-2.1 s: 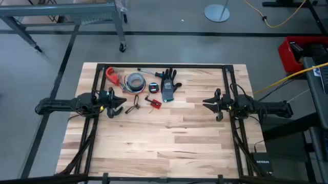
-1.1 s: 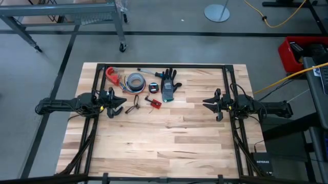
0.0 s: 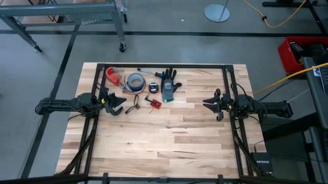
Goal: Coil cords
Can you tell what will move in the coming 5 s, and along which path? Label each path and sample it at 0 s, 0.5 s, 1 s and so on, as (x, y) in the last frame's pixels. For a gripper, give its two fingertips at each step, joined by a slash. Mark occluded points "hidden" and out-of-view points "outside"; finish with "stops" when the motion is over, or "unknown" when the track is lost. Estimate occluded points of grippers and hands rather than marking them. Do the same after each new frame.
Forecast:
robot's left gripper: (127, 100)/(127, 100) (126, 95)/(126, 95) (128, 93)/(129, 96) (133, 96)/(135, 96) (142, 94)/(144, 95) (145, 91)/(148, 90) (147, 90)/(150, 89) (147, 88)/(150, 87) (145, 86)/(148, 84) (146, 90)/(149, 89) (148, 89)/(151, 88)

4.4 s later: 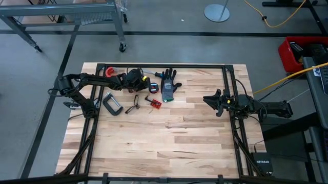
black spool of red wire: (154, 88) (154, 88) (155, 87) (157, 87) (159, 83) (159, 81) (164, 98) (167, 102) (170, 105) stops
robot's left gripper: (147, 89)/(150, 88) (146, 90)/(149, 89) (151, 89)/(154, 88) (154, 88)/(154, 87) (157, 84)/(157, 84) (156, 78)/(156, 78) (159, 100)/(159, 100) (163, 103)/(163, 103) (167, 107)/(167, 107) stops
robot's right gripper: (203, 100)/(203, 98) (203, 101)/(203, 98) (203, 101)/(203, 98) (203, 101)/(203, 99) (203, 101)/(203, 99) (203, 101)/(203, 99) (203, 104)/(202, 102) (203, 107)/(202, 104) (196, 111)/(195, 108) (185, 107)/(185, 104) (180, 111)/(180, 108)

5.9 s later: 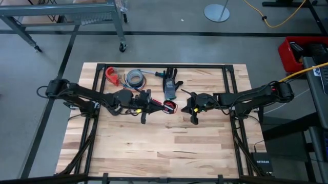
robot's left gripper: (164, 108)/(164, 108) (159, 107)/(159, 107) (159, 107)/(159, 107) (161, 107)/(161, 107) (161, 109)/(161, 109) (161, 108)/(161, 108) (161, 108)/(161, 108) (161, 108)/(161, 108) (161, 108)/(161, 108) (161, 110)/(161, 110) (161, 114)/(161, 114)
robot's right gripper: (182, 111)/(182, 110) (178, 112)/(179, 104) (176, 114)/(175, 104) (176, 116)/(175, 106) (175, 115)/(174, 105) (175, 115)/(174, 109) (175, 114)/(175, 113) (175, 115)/(174, 111) (172, 118)/(171, 111) (171, 114)/(171, 113) (161, 109)/(161, 109)

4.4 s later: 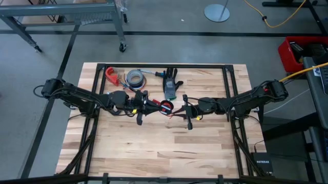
black spool of red wire: (167, 107) (166, 111) (166, 116) (165, 116) (164, 115) (163, 115) (162, 111) (161, 107) (160, 103) (161, 105) (160, 106)
robot's left gripper: (161, 109)/(161, 109) (160, 113)/(160, 113) (160, 120)/(160, 120) (159, 119)/(159, 119) (159, 117)/(159, 117) (159, 121)/(159, 121) (157, 119)/(157, 119) (155, 111)/(155, 111) (159, 109)/(159, 109) (159, 110)/(159, 110) (158, 114)/(158, 114)
robot's right gripper: (171, 115)/(171, 114) (164, 113)/(164, 113) (162, 98)/(162, 98) (173, 101)/(173, 100) (172, 100)/(172, 100) (162, 99)/(162, 98) (163, 92)/(163, 92) (177, 105)/(177, 105) (172, 114)/(171, 114) (167, 112)/(167, 112) (169, 102)/(169, 99)

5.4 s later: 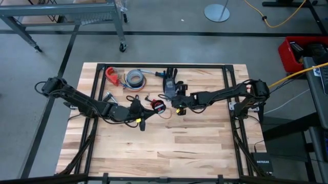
black spool of red wire: (159, 106) (155, 102) (158, 105) (161, 110) (164, 115) (166, 119) stops
robot's left gripper: (156, 112)/(156, 112) (152, 108)/(152, 108) (152, 108)/(152, 108) (156, 113)/(156, 113) (160, 122)/(160, 122) stops
robot's right gripper: (176, 99)/(176, 93) (199, 89)/(199, 84) (212, 83)/(215, 78) (198, 100)/(199, 94) (188, 108)/(187, 102) (179, 111)/(178, 105) (174, 115)/(171, 109) (172, 119)/(170, 113) (171, 118)/(169, 113) (170, 116)/(170, 115) (170, 116)/(170, 115)

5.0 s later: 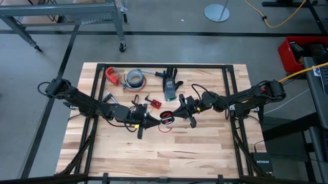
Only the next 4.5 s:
black spool of red wire: (167, 118) (171, 112) (171, 112) (171, 112) (171, 110) (170, 109) (170, 110) (171, 111) (172, 114) (173, 113)
robot's left gripper: (160, 123)/(160, 123) (157, 122)/(157, 123) (159, 116)/(159, 118) (161, 116)/(162, 118) (161, 114)/(162, 119) (161, 113)/(163, 117) (163, 112)/(165, 117) (164, 115)/(164, 115) (162, 112)/(162, 112) (162, 108)/(162, 108)
robot's right gripper: (171, 116)/(171, 115) (174, 109)/(174, 109) (175, 109)/(175, 109) (175, 109)/(175, 109) (174, 108)/(174, 108) (174, 107)/(174, 107) (174, 107)/(174, 107) (174, 108)/(174, 108) (175, 110)/(175, 110) (178, 111)/(178, 111)

